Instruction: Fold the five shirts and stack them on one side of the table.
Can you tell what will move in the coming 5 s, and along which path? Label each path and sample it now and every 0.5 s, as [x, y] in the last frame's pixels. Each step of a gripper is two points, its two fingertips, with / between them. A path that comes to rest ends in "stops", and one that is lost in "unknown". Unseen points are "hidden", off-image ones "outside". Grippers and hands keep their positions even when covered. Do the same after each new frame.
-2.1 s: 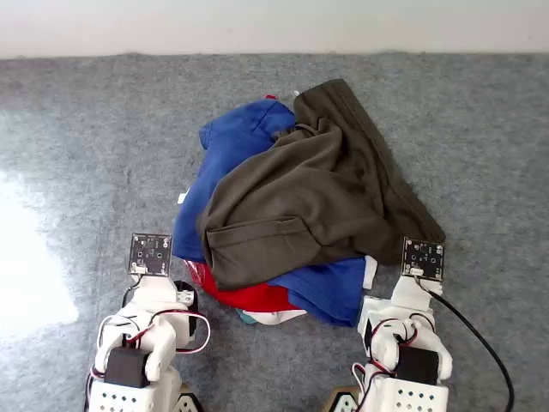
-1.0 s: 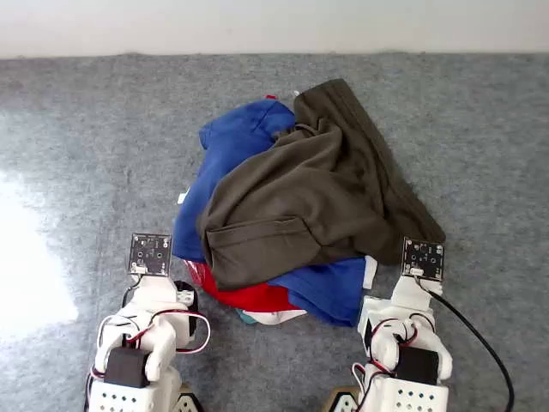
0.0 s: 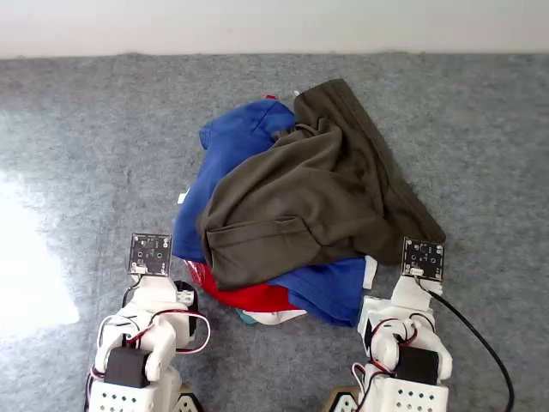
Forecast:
olive brown shirt: [319, 192] [319, 192] [319, 192] [319, 192] [319, 192] [320, 192] [310, 187] [250, 172] [176, 181] [98, 197] [36, 209]
blue shirt: [266, 213] [266, 213] [266, 213] [266, 213] [266, 213] [266, 213] [255, 209] [197, 192] [148, 211] [102, 239] [65, 261]
red shirt: [256, 227] [256, 227] [256, 227] [256, 227] [256, 227] [255, 226] [238, 218] [165, 199] [116, 233] [74, 279] [39, 316]
white shirt: [279, 245] [279, 245] [279, 245] [279, 245] [279, 245] [278, 244] [266, 238] [212, 218] hidden hidden hidden
left gripper: [170, 313]/[161, 312] [173, 313]/[165, 312] [168, 293]/[156, 287] [160, 267]/[144, 257] [241, 270]/[201, 235] [269, 271]/[233, 230] [238, 228]/[226, 217] [165, 168]/[153, 158] outside outside outside

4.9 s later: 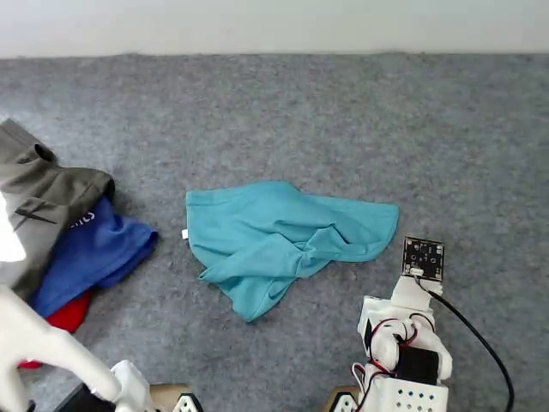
left gripper: outside outside outside [39, 262]/[13, 262] [47, 266]/[17, 262] [153, 266]/[133, 251] [202, 271]/[187, 241] [216, 282]/[199, 249] [226, 294]/[214, 267] [225, 290]/[214, 271] [220, 274]/[211, 263]
right gripper: [398, 319]/[389, 318] [398, 319]/[389, 318] [395, 301]/[386, 300] [386, 256]/[376, 256] [377, 215]/[367, 220] [388, 221]/[377, 227] [450, 215]/[438, 217] [460, 218]/[448, 220] stops

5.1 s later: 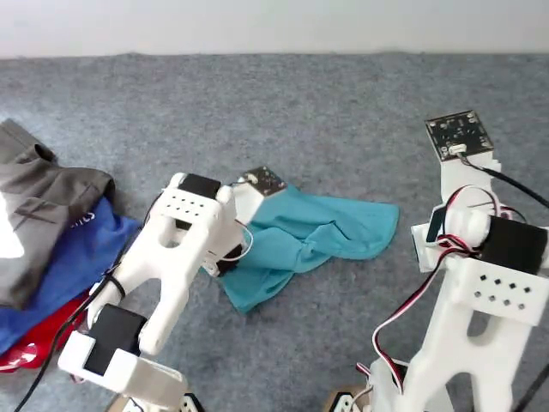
teal shirt: [280, 235] [280, 237] [280, 237] [269, 224] [233, 228] [206, 245] [192, 259] [178, 273] [179, 273] [180, 272] [178, 266]
left gripper: [220, 271]/[211, 262] [220, 283]/[211, 270] [218, 279]/[210, 268] [201, 242]/[193, 233] [154, 191]/[148, 184] [117, 190]/[111, 184] [95, 223]/[88, 216] [72, 256]/[65, 249] [72, 256]/[65, 249] [72, 256]/[65, 249] [69, 247]/[62, 240]
right gripper: [460, 218]/[448, 220] [456, 223]/[444, 225] [455, 225]/[443, 227] [456, 227]/[444, 229] [448, 232]/[435, 234] [394, 255]/[383, 262] [314, 287]/[305, 305] [233, 319]/[228, 348] [224, 325]/[219, 345] [214, 331]/[210, 343] [244, 300]/[238, 309]

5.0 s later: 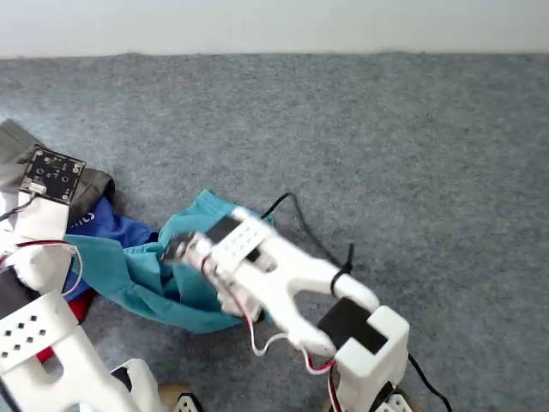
teal shirt: [178, 266] [182, 245] [159, 165] [213, 172] [230, 194] [259, 215] [262, 227] [264, 196] [265, 198] [266, 233] [266, 247]
left gripper: [69, 247]/[62, 240] [67, 206]/[58, 199] [7, 130]/[0, 122] outside outside [21, 67]/[10, 36] [130, 103]/[122, 88] [144, 50]/[136, 37] [148, 61]/[139, 50] [167, 159]/[157, 151] [178, 264]/[170, 253]
right gripper: [244, 300]/[238, 309] [288, 206]/[281, 215] [377, 120]/[369, 129] [465, 62]/[448, 82] [537, 144]/[520, 146] [459, 130]/[448, 139] [424, 129]/[415, 136] [429, 81]/[420, 88] [419, 93]/[411, 100] [415, 164]/[406, 171] [414, 221]/[406, 228]

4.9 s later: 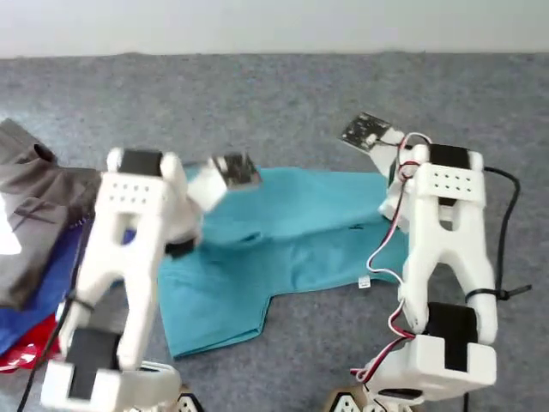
teal shirt: [266, 245] [266, 254] stops
left gripper: [178, 251]/[170, 240] [178, 316]/[170, 306] [175, 323]/[166, 312] [173, 337]/[161, 311] [166, 273]/[154, 253] [173, 268]/[159, 250] [179, 264]/[164, 247] [185, 259]/[168, 244] [178, 248]/[162, 235] [160, 249]/[142, 236] [47, 262]/[26, 262]
right gripper: [413, 215]/[405, 221] [419, 245]/[410, 252] [422, 249]/[412, 257] [425, 245]/[412, 257] [439, 206]/[422, 216] [427, 198]/[410, 207] [415, 190]/[398, 198] [403, 182]/[386, 189] [403, 206]/[385, 210] [407, 230]/[386, 237] [323, 244]/[304, 261]

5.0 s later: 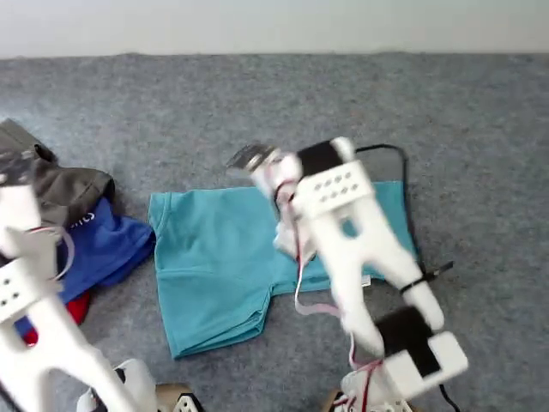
teal shirt: [266, 254] [266, 254] [266, 254] [266, 254] [265, 256] [268, 253] [282, 239] stops
left gripper: [47, 262]/[26, 262] outside [27, 319]/[9, 324] [19, 342]/[4, 348] [17, 348]/[3, 354] stops
right gripper: [323, 244]/[304, 261] [298, 288]/[280, 311] [259, 308]/[246, 335] [223, 320]/[214, 349] [208, 335]/[203, 348] [204, 319]/[201, 328] [209, 251]/[204, 259] [221, 227]/[215, 235] [211, 243]/[203, 254] [243, 255]/[233, 266] [235, 252]/[223, 264]

